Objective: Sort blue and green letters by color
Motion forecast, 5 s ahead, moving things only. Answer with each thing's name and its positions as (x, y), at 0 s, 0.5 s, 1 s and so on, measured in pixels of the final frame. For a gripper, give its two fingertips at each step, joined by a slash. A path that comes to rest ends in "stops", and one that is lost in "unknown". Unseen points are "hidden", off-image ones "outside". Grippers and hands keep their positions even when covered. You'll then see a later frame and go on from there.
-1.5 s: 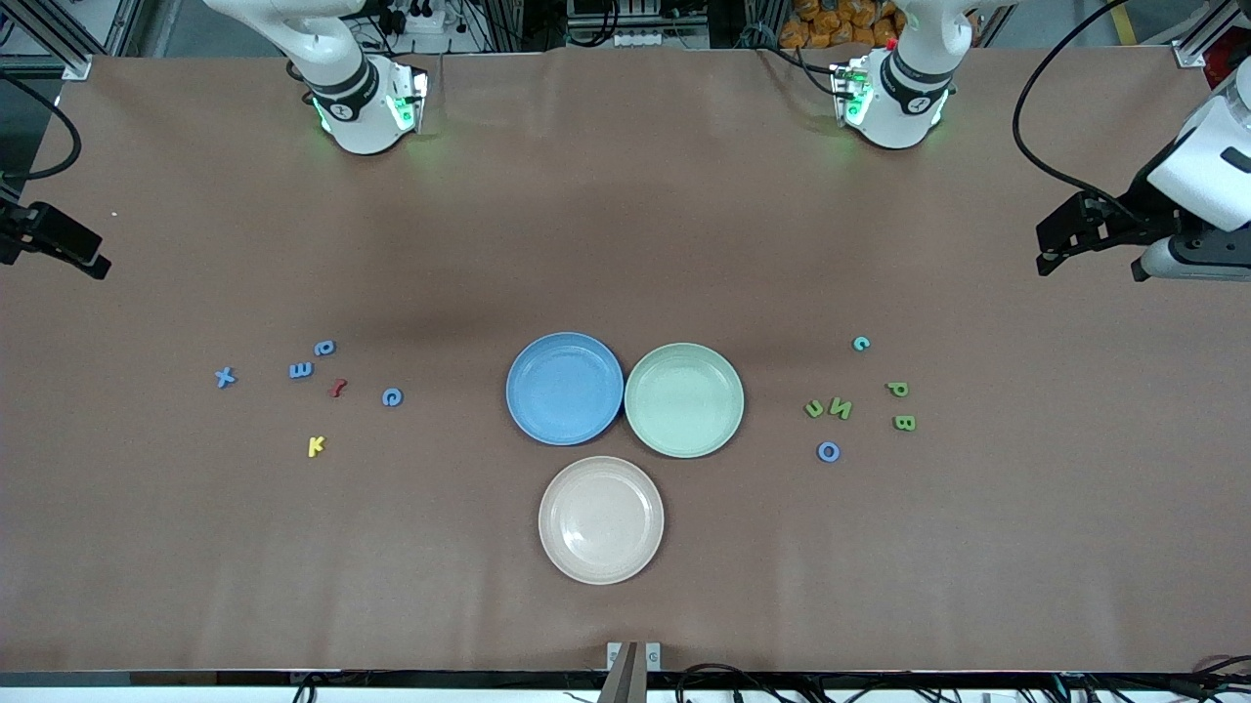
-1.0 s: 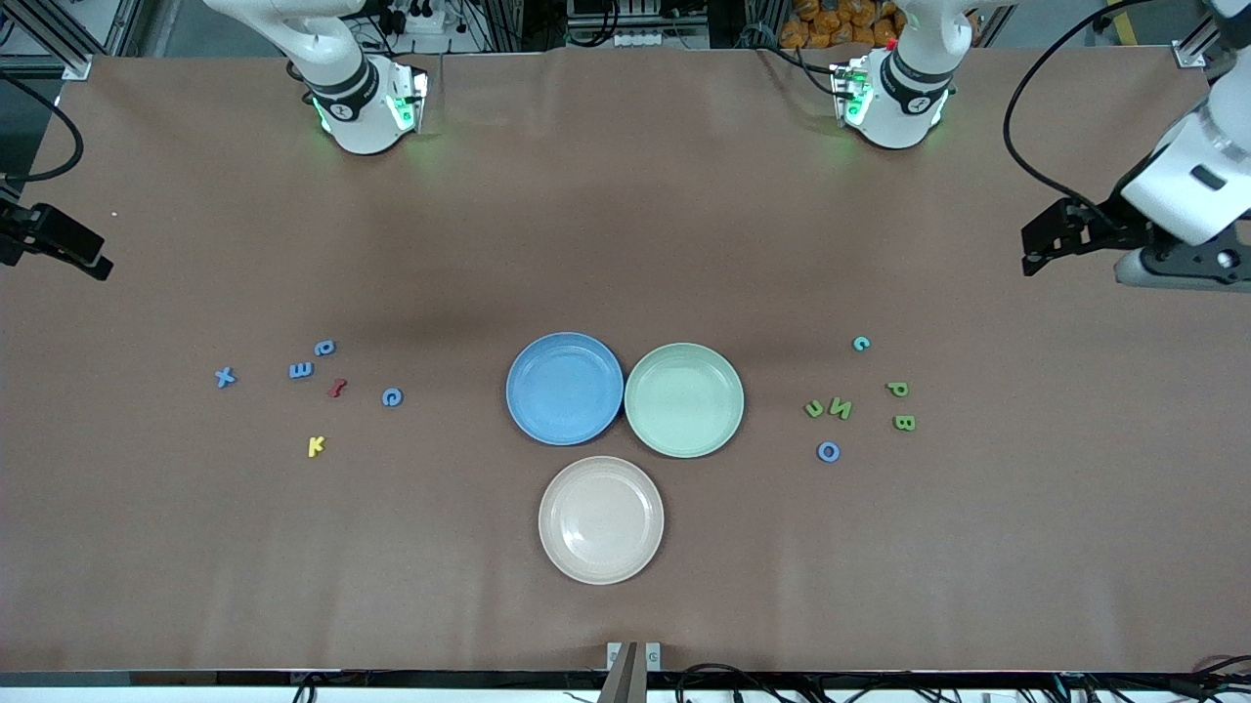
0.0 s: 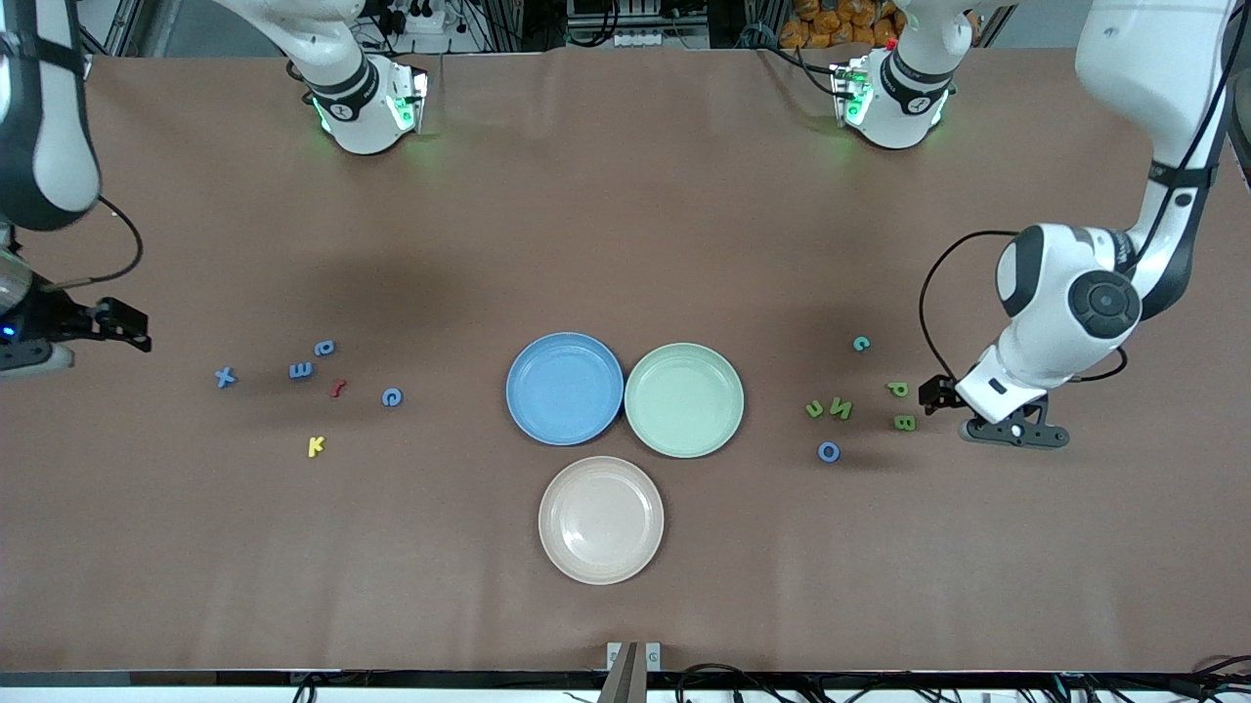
blue letter X: (225, 377) (225, 377) (225, 377) (225, 377) (225, 377) (224, 378) (237, 386) (294, 394) (414, 387) (512, 375) (534, 382)
green letter B: (903, 422) hidden hidden hidden hidden hidden hidden hidden hidden (698, 385) (698, 385)
robot's left gripper: (930, 409)/(988, 415) (906, 428)/(958, 433) (891, 427)/(935, 432) (888, 427)/(925, 430) (898, 426)/(919, 428) (896, 426)/(915, 427) (813, 426)/(831, 427) (721, 400)/(739, 399) (703, 409)/(744, 402) (826, 417)/(882, 421) (818, 394)/(868, 403)
robot's right gripper: (77, 360)/(148, 347) (160, 371)/(217, 350) (170, 374)/(222, 350) (190, 376)/(239, 356) (204, 380)/(248, 362) (219, 380)/(234, 375) (217, 386)/(232, 382) (289, 393)/(305, 392) (407, 380)/(423, 381) (517, 371)/(533, 372) (543, 385)/(569, 389)

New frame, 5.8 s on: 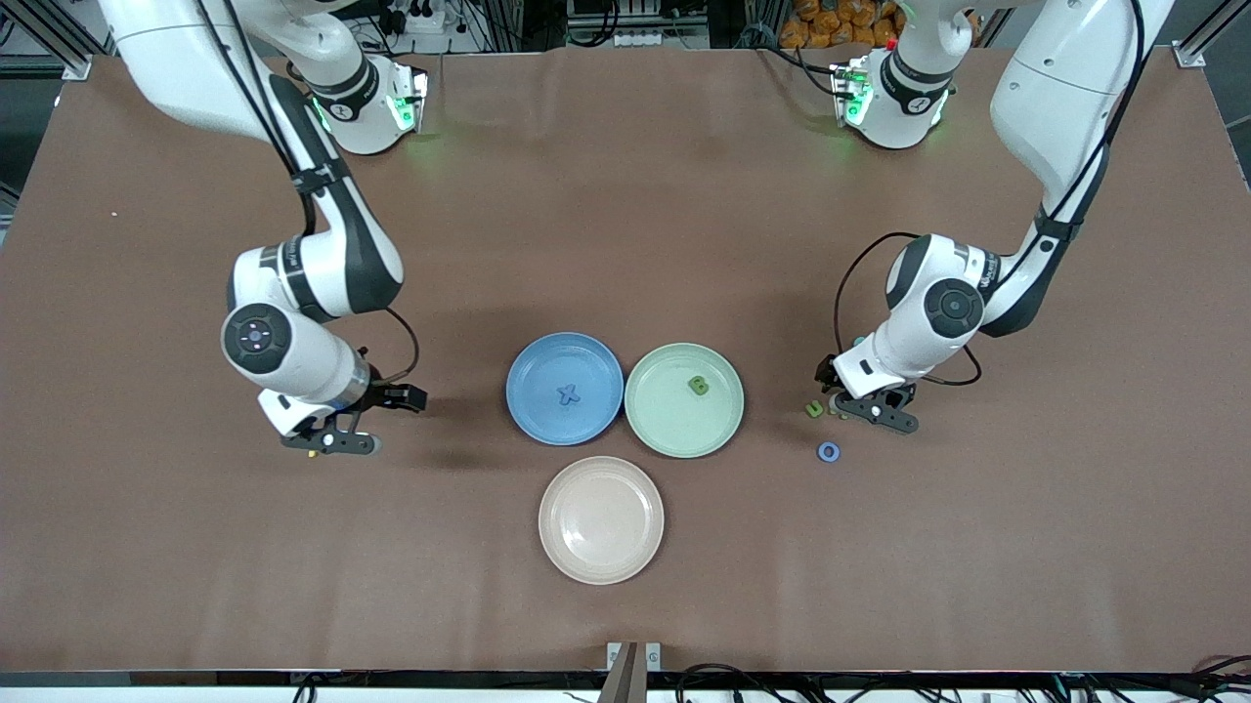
blue letter G: hidden hidden (391, 396) (391, 396) (391, 396) (391, 400) (389, 402) (417, 404) (487, 400) (553, 397) (553, 400)
green letter N: (841, 408) hidden hidden hidden hidden hidden hidden hidden hidden (712, 385) (715, 383)
robot's left gripper: (827, 388)/(871, 403) (837, 398)/(876, 414) (835, 403)/(873, 418) (835, 403)/(873, 419) (833, 403)/(871, 418) (834, 403)/(868, 417) (842, 409)/(859, 415) (798, 397)/(816, 400) (716, 372)/(734, 373) (705, 382)/(757, 383) (772, 403)/(821, 423)
robot's right gripper: (361, 402)/(415, 406) (348, 402)/(399, 406) (361, 391)/(410, 394) (372, 392)/(418, 395) (387, 398)/(407, 399) (385, 400)/(404, 401) (383, 400)/(401, 402) (405, 401)/(424, 404) (510, 387)/(530, 390) (493, 383)/(543, 394) (358, 398)/(414, 408)

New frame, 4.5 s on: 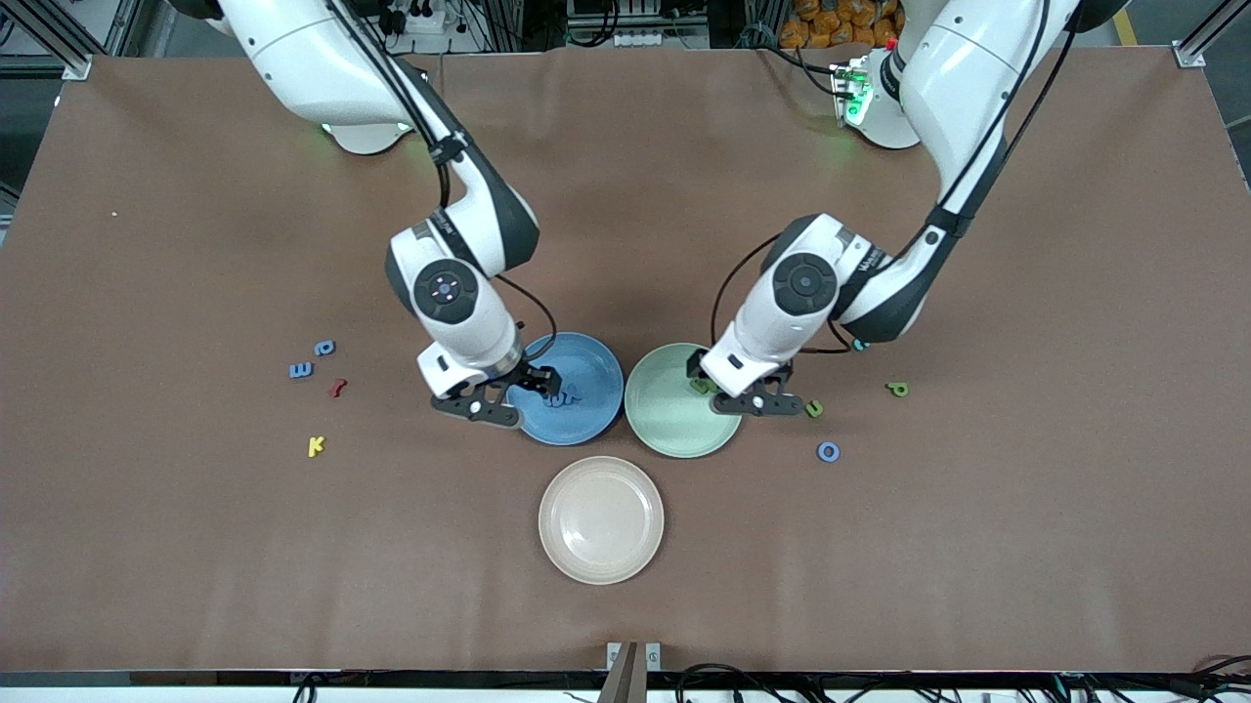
blue letter E: (299, 369) hidden (299, 369) (299, 369) (299, 369) (299, 369) (296, 370) (290, 373) (317, 381) (425, 385) (519, 383)
green letter U: (813, 408) hidden hidden hidden hidden hidden hidden hidden (692, 398) stops
robot's left gripper: (702, 379)/(751, 381) (772, 404)/(821, 423) (778, 394)/(818, 419) (790, 393)/(825, 419) (800, 392)/(830, 415) (801, 393)/(826, 413) (805, 403)/(818, 413) (768, 406)/(783, 413) (699, 382)/(720, 389) (775, 391)/(829, 402) (839, 392)/(892, 397)
robot's right gripper: (499, 382)/(546, 392) (366, 397)/(422, 407) (275, 408)/(331, 411) (252, 390)/(304, 388) (270, 377)/(320, 374) (273, 373)/(321, 370) (285, 374)/(316, 372) (285, 375)/(306, 373) (296, 383)/(318, 383) (423, 385)/(445, 386) (518, 388)/(540, 389)

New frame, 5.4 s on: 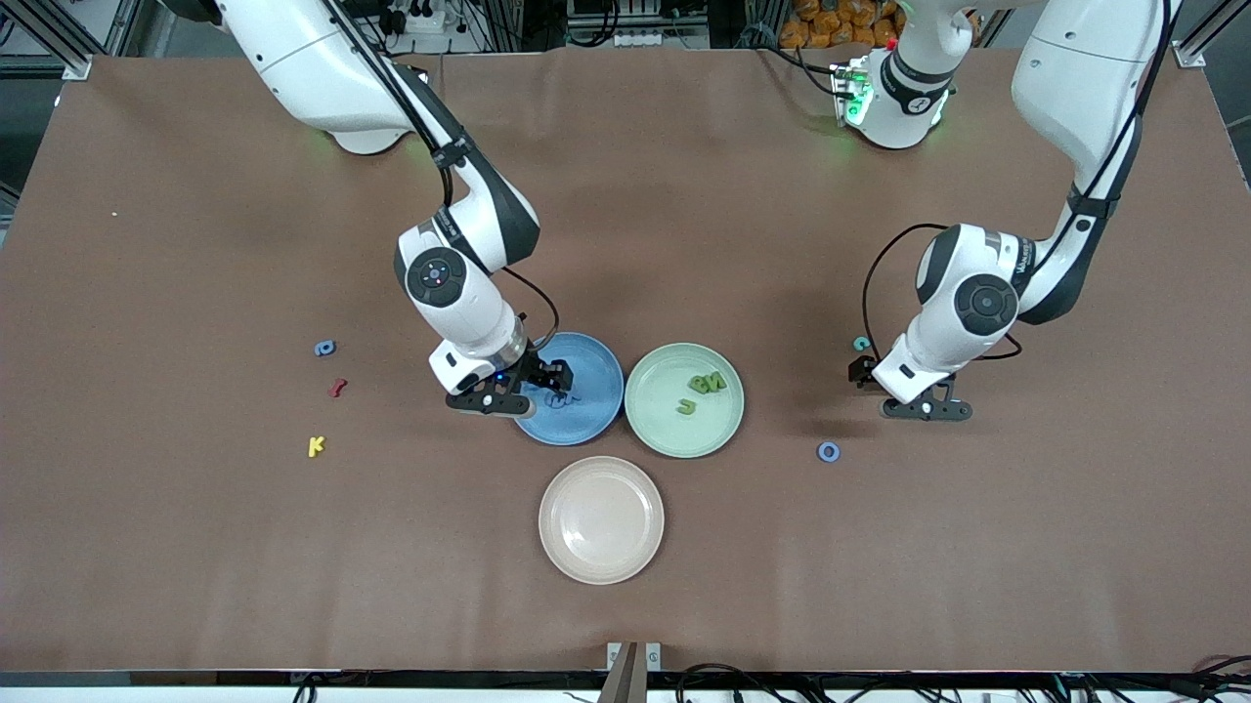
blue letter P: (325, 348) hidden hidden hidden (325, 348) (325, 348) (332, 356) (341, 365) (370, 375) (475, 385) (553, 393)
green letter P: hidden hidden (897, 389) (897, 389) (897, 389) (897, 389) (831, 391) (755, 394) (694, 396) stops
robot's left gripper: (862, 383)/(914, 385) (881, 377)/(928, 382) (892, 376)/(935, 383) (886, 380)/(926, 387) (889, 384)/(919, 389) (894, 387)/(914, 391) (850, 399)/(871, 403) (734, 389)/(754, 390) (708, 399)/(758, 402) (820, 416)/(887, 407) (946, 358)/(1023, 349)
robot's right gripper: (522, 390)/(561, 392) (437, 406)/(488, 409) (324, 384)/(375, 380) (279, 361)/(330, 356) (290, 349)/(339, 344) (302, 350)/(345, 345) (315, 354)/(335, 352) (313, 358)/(332, 356) (360, 378)/(381, 378) (467, 393)/(488, 391) (533, 391)/(556, 389)

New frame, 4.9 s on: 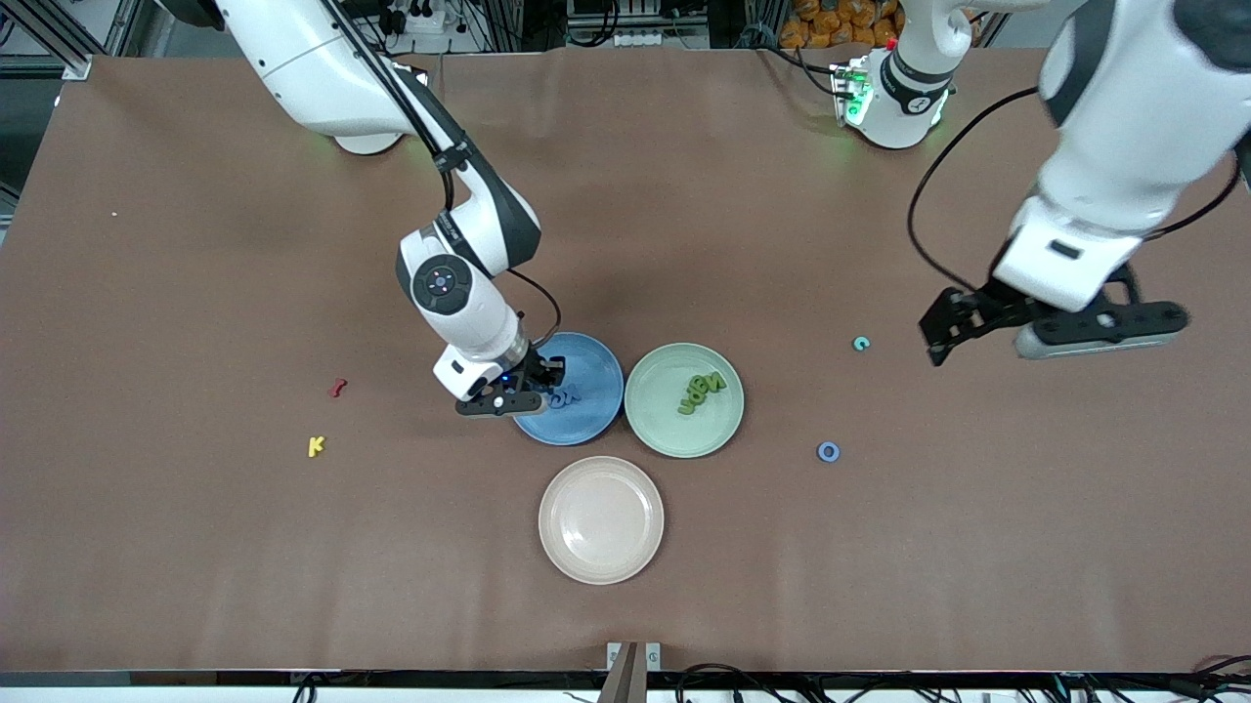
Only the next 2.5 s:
robot's left gripper: (933, 363)/(1010, 354) (1023, 331)/(1103, 320) (1011, 298)/(1086, 288) (1015, 285)/(1091, 274) stops
robot's right gripper: (530, 391)/(551, 389) (485, 412)/(537, 412) (335, 427)/(389, 431) (206, 405)/(267, 416) (114, 359)/(183, 374) (39, 274)/(118, 291)

